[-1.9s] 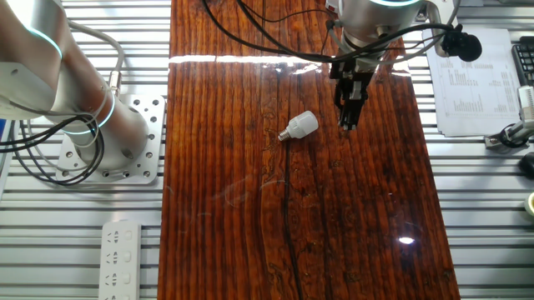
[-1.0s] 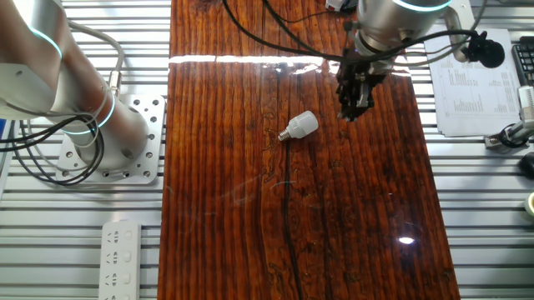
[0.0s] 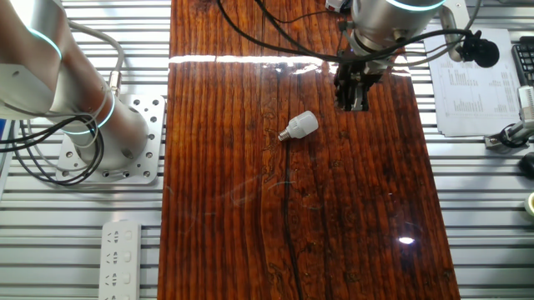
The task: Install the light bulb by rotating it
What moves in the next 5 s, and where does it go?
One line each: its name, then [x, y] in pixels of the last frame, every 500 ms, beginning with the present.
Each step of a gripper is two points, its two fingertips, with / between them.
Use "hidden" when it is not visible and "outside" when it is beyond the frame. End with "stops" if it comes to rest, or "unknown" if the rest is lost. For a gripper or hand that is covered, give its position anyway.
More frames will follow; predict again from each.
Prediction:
black two-finger gripper: [339, 106]/[340, 108] [339, 106]/[340, 108] [339, 106]/[340, 108] [339, 106]/[340, 108] [339, 106]/[340, 108] [337, 104]/[339, 107] [335, 100]/[337, 103] [335, 92]/[336, 95] [332, 94]/[334, 97] stops

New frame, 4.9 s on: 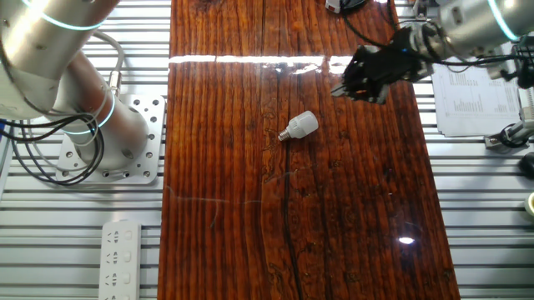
black two-finger gripper: [330, 92]/[332, 96] [325, 91]/[331, 106] [320, 89]/[330, 116] [316, 90]/[328, 124] [314, 92]/[326, 126] [305, 97]/[321, 129] [302, 99]/[319, 130] [300, 104]/[316, 135] [297, 107]/[313, 137] [296, 111]/[309, 136] [295, 112]/[308, 136]

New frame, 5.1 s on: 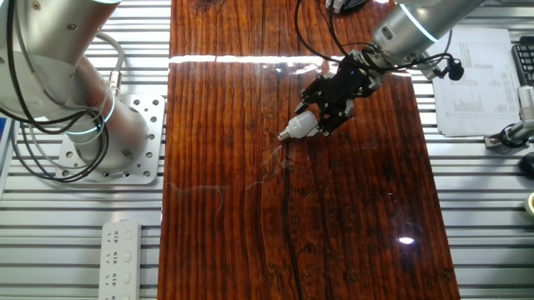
white light bulb: [300, 126] [300, 126] [299, 126] [299, 126] [301, 124] [310, 113] [328, 89] [346, 65] [347, 61] [350, 56] [354, 36]
black two-finger gripper: [295, 112]/[308, 136] [295, 114]/[308, 137] [295, 115]/[307, 136] [295, 115]/[306, 136] [298, 113]/[309, 134] [307, 102]/[318, 124] [324, 76]/[337, 100] [342, 51]/[355, 77] [343, 47]/[356, 72] [345, 43]/[360, 67] [348, 22]/[364, 47]

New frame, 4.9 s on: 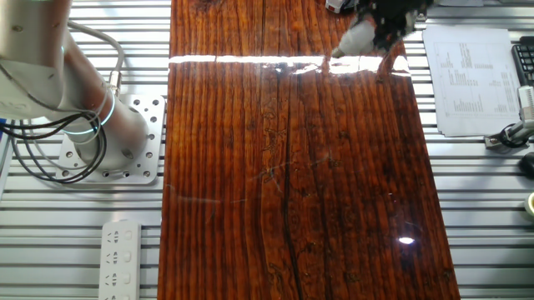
white light bulb: [355, 39] [346, 21] [341, 13] [343, 10] [345, 9] hidden hidden hidden hidden hidden hidden
black two-finger gripper: [350, 26]/[365, 51] [340, 9]/[356, 30] [335, 1]/[351, 20] [337, 0]/[353, 16] [338, 0]/[355, 14] outside outside outside outside outside outside

